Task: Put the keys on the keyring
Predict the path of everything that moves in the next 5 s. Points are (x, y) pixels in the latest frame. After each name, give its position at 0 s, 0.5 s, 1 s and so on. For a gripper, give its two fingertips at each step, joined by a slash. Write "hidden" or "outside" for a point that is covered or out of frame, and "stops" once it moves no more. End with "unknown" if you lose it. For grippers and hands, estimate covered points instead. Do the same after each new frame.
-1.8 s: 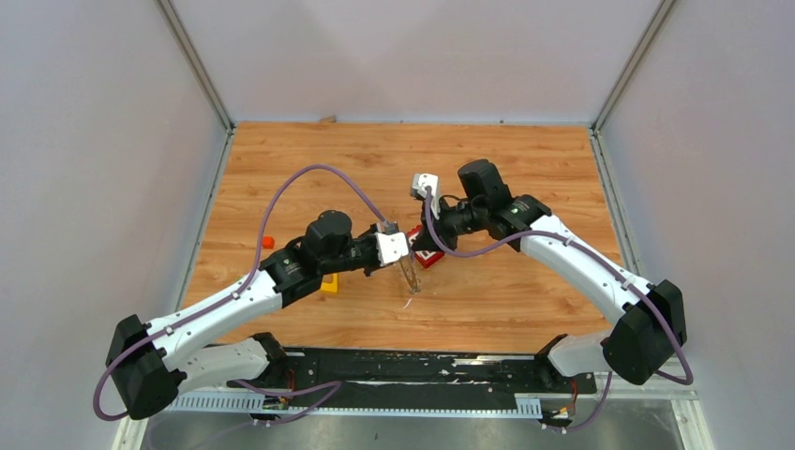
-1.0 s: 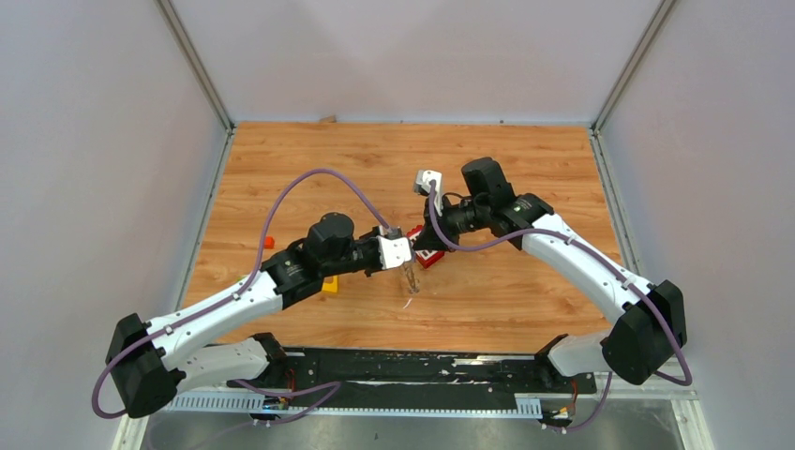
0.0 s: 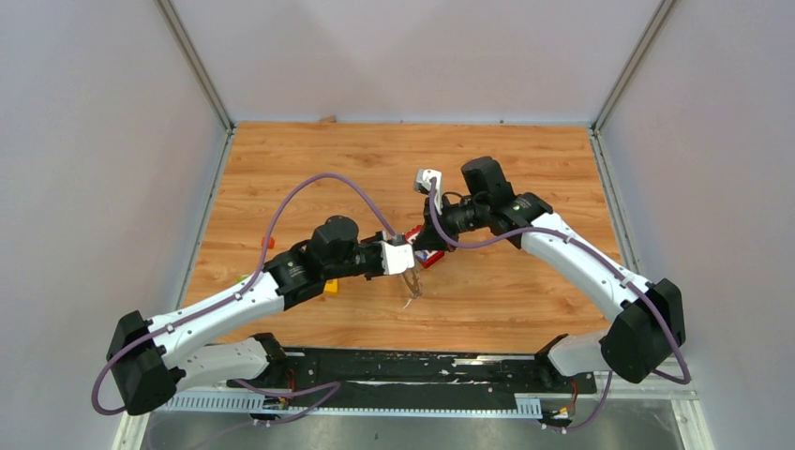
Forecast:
large metal keyring: (410, 273) (408, 275) (405, 276) (405, 259) (395, 246) stops
robot's left gripper: (406, 253)/(406, 253) (407, 255)/(407, 255) (404, 250)/(404, 250) (402, 238)/(402, 238) (398, 234)/(398, 234) (402, 237)/(402, 237) stops
robot's right gripper: (413, 246)/(414, 245) (416, 238)/(416, 237) (428, 234)/(429, 233) (416, 238)/(416, 237) (412, 240)/(412, 239) stops

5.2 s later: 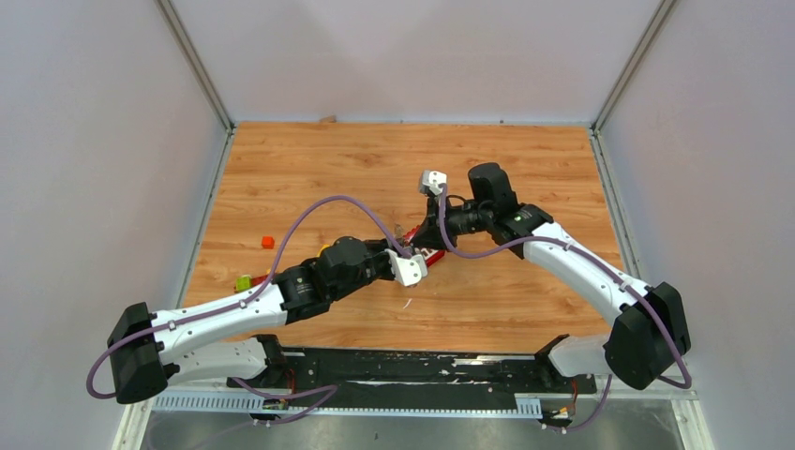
large metal keyring: (400, 245) (400, 245) (401, 248) (405, 257) (409, 265) (412, 269) (411, 277) stops
robot's left gripper: (404, 241)/(404, 241) (404, 241)/(404, 241) (405, 242)/(405, 242) (406, 246)/(406, 246) (407, 250)/(407, 250) (410, 255)/(410, 255) (411, 261)/(411, 261) (413, 263)/(413, 263) (415, 259)/(415, 259) stops
robot's right gripper: (410, 243)/(410, 242) (411, 241)/(411, 240) (411, 240)/(411, 240) (413, 242)/(413, 242) (413, 245)/(413, 245) (415, 253)/(415, 249) (421, 258)/(420, 246) (425, 265)/(422, 251) (421, 261)/(420, 249) stops

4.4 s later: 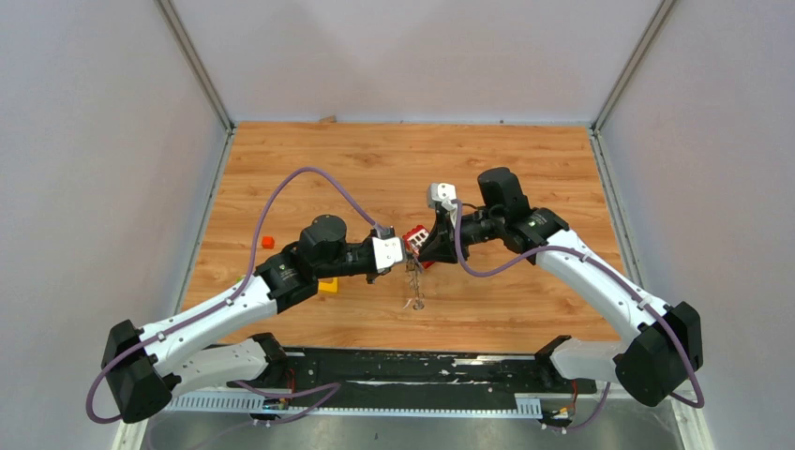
large metal keyring: (415, 281) (415, 277) (412, 278) (413, 279) (416, 278) (416, 279) (417, 296) (409, 320) (394, 339) (387, 345) (383, 347)
small blue-headed key: (416, 266) (417, 265) (416, 265) (416, 265) (417, 265) (418, 268) (419, 292) (409, 319) (393, 340) (385, 347) (381, 348)
robot's left gripper: (413, 257)/(413, 257) (413, 256)/(413, 256) (413, 257)/(413, 257) (413, 256)/(413, 256) (414, 255)/(414, 255) (413, 257)/(413, 257) (418, 279)/(418, 279) (408, 307)/(408, 307) (392, 326)/(392, 326) (380, 338)/(380, 338) (380, 334)/(380, 334)
robot's right gripper: (419, 257)/(419, 252) (419, 256)/(419, 254) (420, 257)/(420, 256) (420, 256)/(420, 256) (420, 256)/(420, 255) (424, 256)/(424, 251) (434, 267)/(433, 258) (439, 280)/(437, 272) (439, 282)/(438, 276) stops

